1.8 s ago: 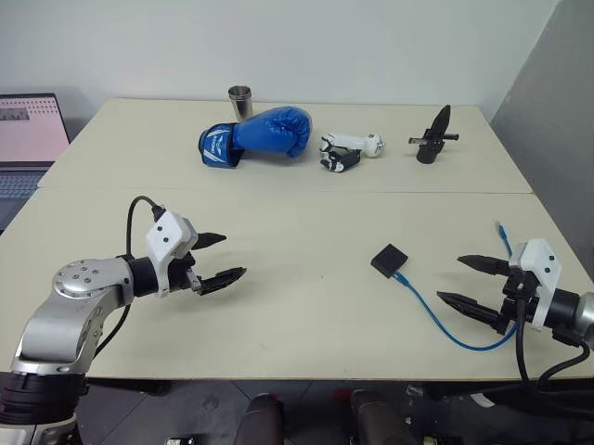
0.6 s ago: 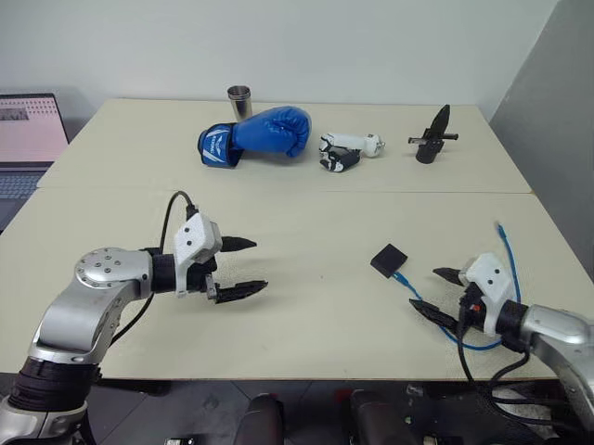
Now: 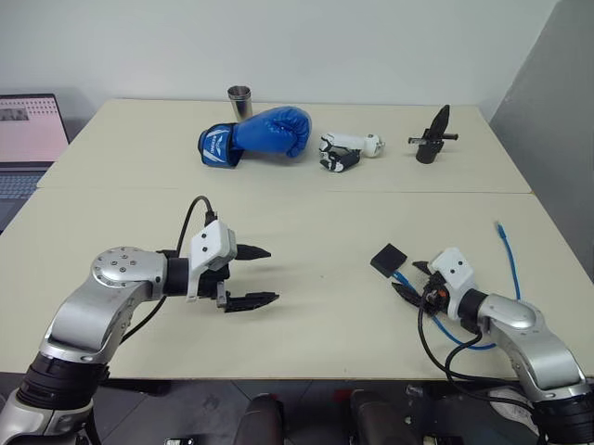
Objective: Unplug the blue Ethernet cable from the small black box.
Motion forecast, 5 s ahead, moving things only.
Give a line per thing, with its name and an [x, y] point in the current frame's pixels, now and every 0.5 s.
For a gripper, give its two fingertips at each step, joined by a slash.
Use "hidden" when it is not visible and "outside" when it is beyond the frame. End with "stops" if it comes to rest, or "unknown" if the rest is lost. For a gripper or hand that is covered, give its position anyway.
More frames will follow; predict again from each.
small black box: [389, 261] [390, 260] [348, 242] [305, 225] [300, 223] [300, 228] [300, 234] [298, 240] [297, 245] stops
blue Ethernet cable: [471, 300] [473, 300] [447, 277] [420, 253] [418, 250] [418, 254] [416, 257] [413, 260] [411, 262] stops
left gripper: [271, 255]/[279, 296] [274, 254]/[283, 293] [291, 242]/[297, 265] [309, 230]/[311, 236] [305, 231]/[307, 233] [305, 236]/[306, 238] [304, 243]/[305, 243] [302, 250]/[304, 249] [301, 256]/[303, 253] stops
right gripper: [412, 263]/[391, 283] [402, 273]/[396, 277] [364, 249]/[362, 257] [326, 226]/[328, 237] [322, 223]/[325, 235] [322, 228]/[324, 240] [319, 234]/[318, 249] [316, 240]/[312, 258] [312, 245]/[304, 265] [312, 246]/[305, 265] [313, 250]/[309, 261]

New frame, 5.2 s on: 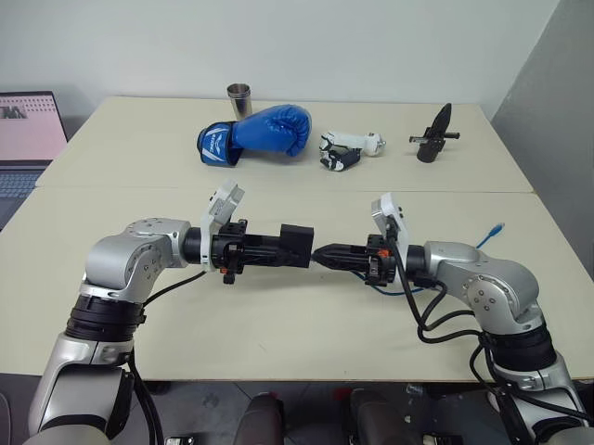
right gripper: [314, 252]/[311, 258] [317, 253]/[315, 259] [318, 251]/[316, 258] [323, 246]/[317, 261] [320, 248]/[315, 262] [318, 250]/[312, 263] [318, 252]/[312, 263] [318, 254]/[313, 261] [319, 256]/[314, 262] [322, 261]/[317, 268] [329, 262]/[323, 277]

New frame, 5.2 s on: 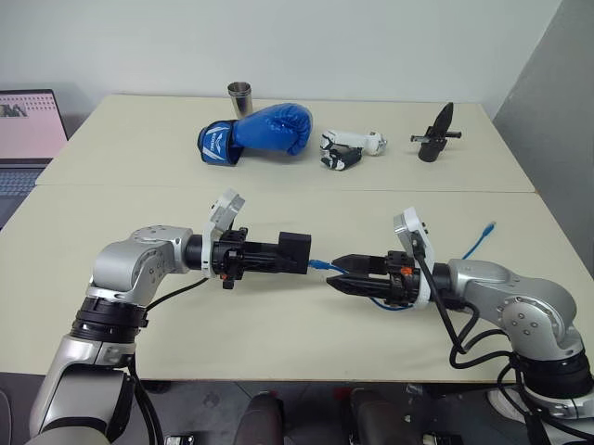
small black box: [294, 253] [295, 253] [295, 251] [296, 251] [295, 251] [287, 248] [278, 237] [268, 227] [236, 224] [217, 222] [217, 222]
blue Ethernet cable: [408, 273] [408, 273] [408, 272] [408, 272] [408, 272] [414, 268] [431, 258] [446, 252] stops
left gripper: [297, 262]/[299, 260] [297, 263]/[299, 260] [298, 261]/[300, 259] [299, 262]/[301, 259] [298, 262]/[300, 259] [291, 258]/[292, 255] [282, 246]/[283, 243] [270, 233]/[276, 232] [230, 224]/[249, 227] [202, 223]/[230, 233] [187, 227]/[217, 248]
right gripper: [331, 262]/[326, 280] [324, 253]/[316, 270] [316, 256]/[307, 271] [316, 255]/[307, 268] [316, 257]/[309, 267] [337, 248]/[332, 253] [381, 222]/[372, 227] [390, 210]/[371, 225] [354, 217]/[337, 245] [339, 226]/[324, 261] [362, 229]/[350, 269]

